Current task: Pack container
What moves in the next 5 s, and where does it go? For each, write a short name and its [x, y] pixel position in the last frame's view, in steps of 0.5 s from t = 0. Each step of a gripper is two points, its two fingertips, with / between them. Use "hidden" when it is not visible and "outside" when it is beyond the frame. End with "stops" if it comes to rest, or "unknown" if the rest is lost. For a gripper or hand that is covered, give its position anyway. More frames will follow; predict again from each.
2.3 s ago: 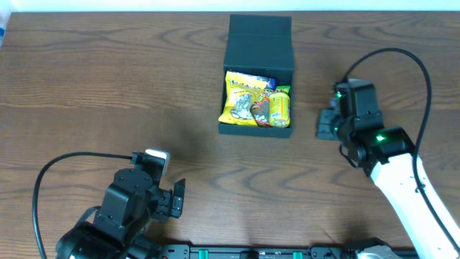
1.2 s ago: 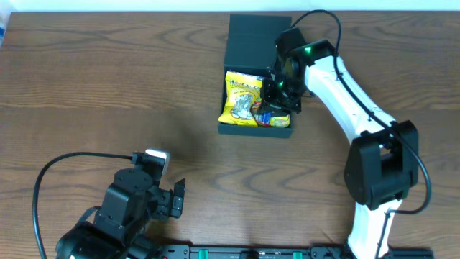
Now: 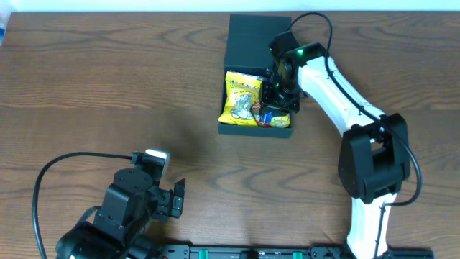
left gripper: [124, 173]/[184, 180] [124, 173]/[184, 180] [124, 173]/[184, 180] [124, 173]/[184, 180] [126, 172]/[186, 180] [142, 158]/[195, 166] [171, 97]/[201, 101] [197, 49]/[207, 50] [211, 52]/[220, 50] [224, 54]/[233, 50] [239, 53]/[247, 47]
right gripper: [259, 109]/[273, 112] [257, 105]/[277, 107] [264, 102]/[302, 102] [274, 122]/[324, 118] [282, 149]/[335, 142] [282, 149]/[334, 142] [283, 149]/[335, 142] [283, 148]/[336, 141] [282, 142]/[335, 136] [281, 136]/[334, 131] [279, 134]/[332, 129]

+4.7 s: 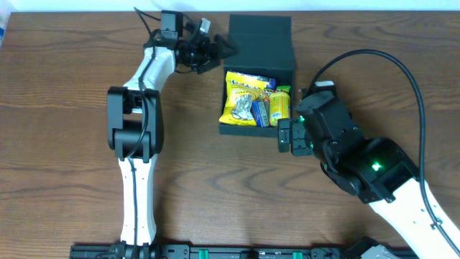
dark green box with hinged lid: [257, 77] [261, 72] [267, 65] [267, 66] [265, 67] [260, 87] [257, 105] stops
left gripper: [230, 55]/[238, 50] [244, 51]/[253, 46] [253, 47]/[262, 42] [251, 43]/[259, 37] [244, 35]/[254, 27] [238, 44]/[247, 37] [227, 52]/[241, 53] [199, 56]/[235, 76] [188, 87]/[220, 106] [165, 107]/[208, 117] [164, 124]/[209, 129]
right gripper: [280, 134]/[334, 129] [278, 133]/[331, 129] [277, 133]/[329, 129] [277, 133]/[329, 129] [277, 132]/[329, 128] [277, 132]/[329, 128] [277, 130]/[329, 126] [276, 123]/[326, 122] [277, 121]/[323, 121] [275, 124]/[318, 125] [270, 118]/[312, 121]

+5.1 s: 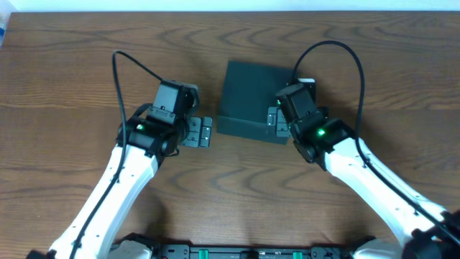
left gripper: [165, 127]/[210, 132] [187, 132]/[229, 145] [192, 134]/[231, 146] [196, 132]/[234, 141] [200, 127]/[239, 133] [199, 125]/[239, 131] [176, 101]/[219, 102] [174, 90]/[215, 90] [179, 97]/[217, 98] [183, 104]/[219, 105] [186, 107]/[222, 108]
right gripper: [269, 117]/[311, 120] [263, 120]/[303, 122] [263, 120]/[303, 122] [263, 120]/[303, 123] [263, 121]/[303, 123] [265, 121]/[306, 124] [292, 105]/[335, 114] [301, 92]/[339, 103] [298, 91]/[333, 102] stops

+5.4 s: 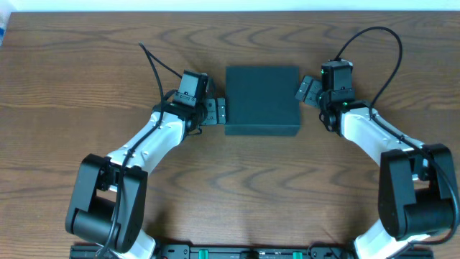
dark green box with hinged lid: [262, 101] [256, 101] stops
left gripper: [189, 110]/[224, 111] [183, 110]/[219, 109] [182, 108]/[217, 108] [182, 107]/[217, 106] [181, 104]/[217, 104] [181, 101]/[217, 102] [180, 99]/[217, 100] [179, 96]/[216, 98] [168, 97]/[211, 99] [140, 121]/[193, 124] [109, 166]/[174, 169]
right gripper: [298, 89]/[331, 101] [291, 89]/[325, 101] [289, 90]/[323, 102] [289, 90]/[323, 103] [289, 91]/[322, 104] [289, 92]/[322, 106] [290, 97]/[324, 112] [291, 103]/[327, 116] [296, 103]/[338, 113] [316, 118]/[370, 126] [324, 156]/[387, 162]

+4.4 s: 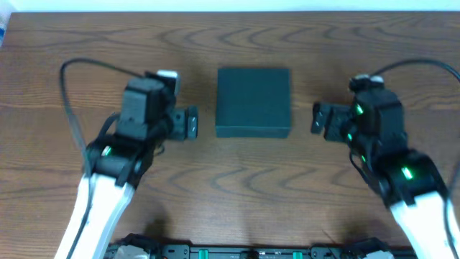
left gripper: [146, 112]/[196, 114] [115, 157]/[178, 160] [107, 173]/[173, 176] [104, 181]/[171, 185] [101, 189]/[170, 194] [101, 189]/[170, 194] [101, 189]/[170, 194] [101, 189]/[170, 194] [101, 189]/[170, 194] [101, 187]/[170, 191] [113, 184]/[176, 187]
right gripper: [315, 111]/[367, 119] [323, 149]/[383, 155] [328, 162]/[390, 167] [333, 169]/[393, 173] [339, 176]/[397, 180] [339, 184]/[395, 187] [337, 190]/[389, 192] [332, 193]/[383, 194] stops

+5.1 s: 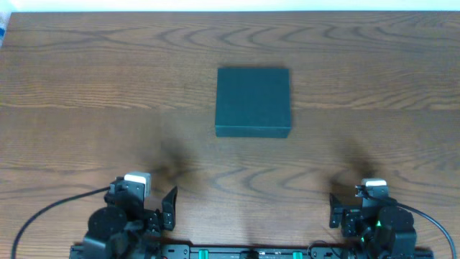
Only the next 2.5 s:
left gripper: [116, 183]/[177, 186] [124, 188]/[178, 192] [123, 191]/[175, 194] stops

